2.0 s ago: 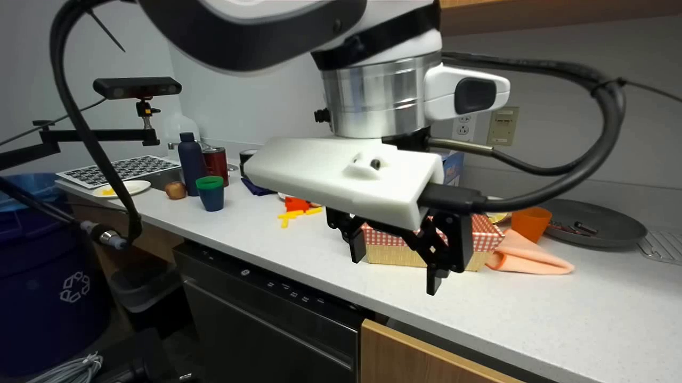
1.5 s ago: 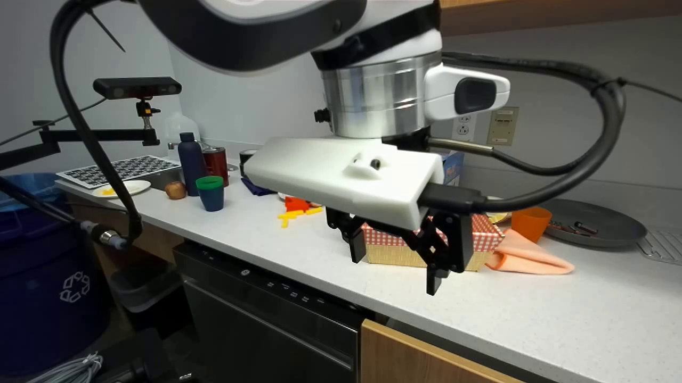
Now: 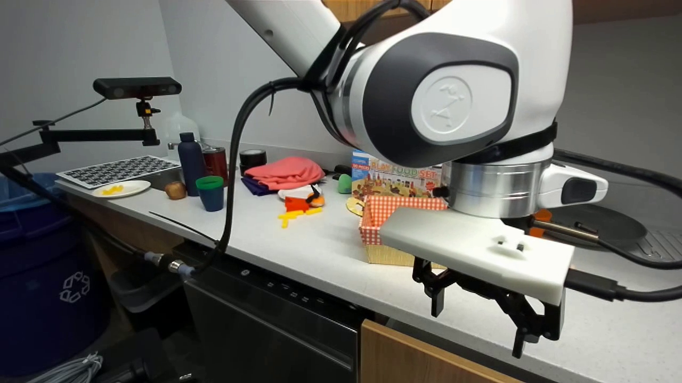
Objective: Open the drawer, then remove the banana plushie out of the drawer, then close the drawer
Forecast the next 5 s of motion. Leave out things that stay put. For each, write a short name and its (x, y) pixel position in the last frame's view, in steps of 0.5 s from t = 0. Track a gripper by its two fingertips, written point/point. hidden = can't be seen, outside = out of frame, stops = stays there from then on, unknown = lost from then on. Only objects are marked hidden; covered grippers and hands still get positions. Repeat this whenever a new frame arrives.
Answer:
gripper: (516, 352)/(441, 316) outside/(439, 348) outside (524, 372)/(452, 348) (526, 378)/(454, 352) outside outside outside outside outside outside

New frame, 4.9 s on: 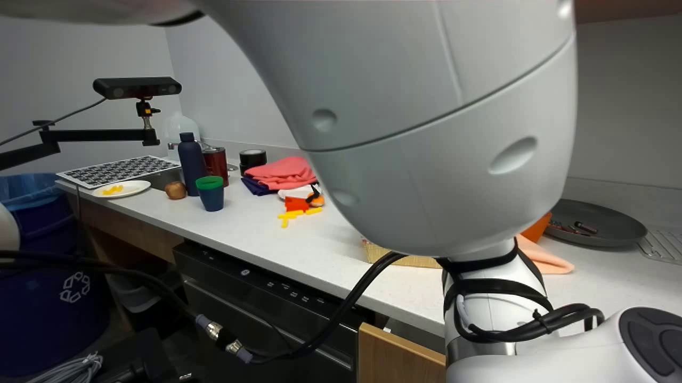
yellow banana plushie: hidden (439, 342) hidden hidden hidden hidden (438, 343) (437, 345) (431, 356) (420, 373) (415, 377)
gripper: outside outside outside outside outside outside/(486, 375) outside/(484, 381) outside outside outside outside

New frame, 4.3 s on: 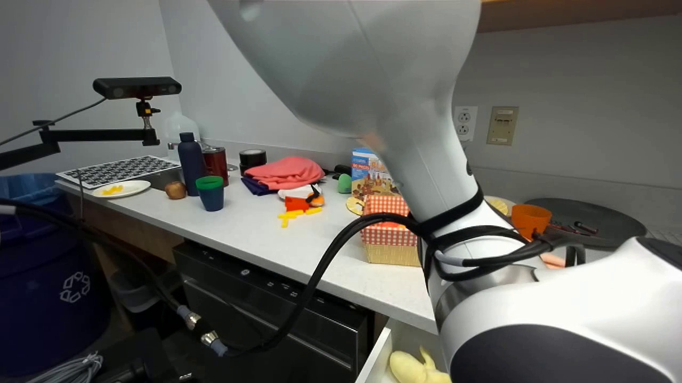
yellow banana plushie: (422, 372) (417, 376) (411, 379) (407, 382) (407, 382) (407, 382) (407, 382) (407, 382) (407, 382) hidden hidden
gripper: outside outside outside outside outside/(452, 380) outside/(444, 371) outside outside outside outside outside

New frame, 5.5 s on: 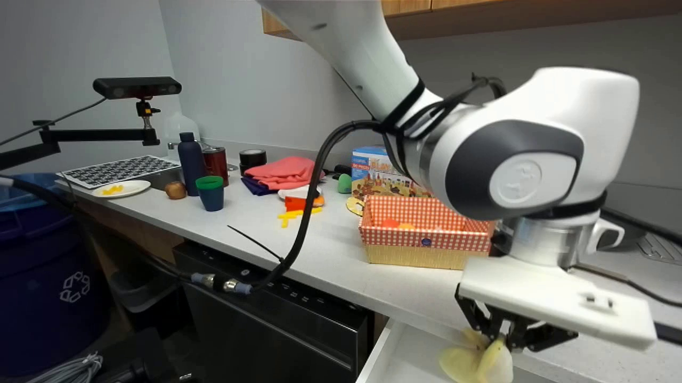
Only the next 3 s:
yellow banana plushie: (478, 364) (499, 246) (474, 181) (470, 209) (467, 230) stops
gripper: (502, 365)/(492, 361) (510, 233)/(501, 234) (478, 166)/(472, 169) (454, 167)/(438, 176) (461, 172)/(421, 189) (482, 188)/(432, 204) (460, 202)/(408, 208)

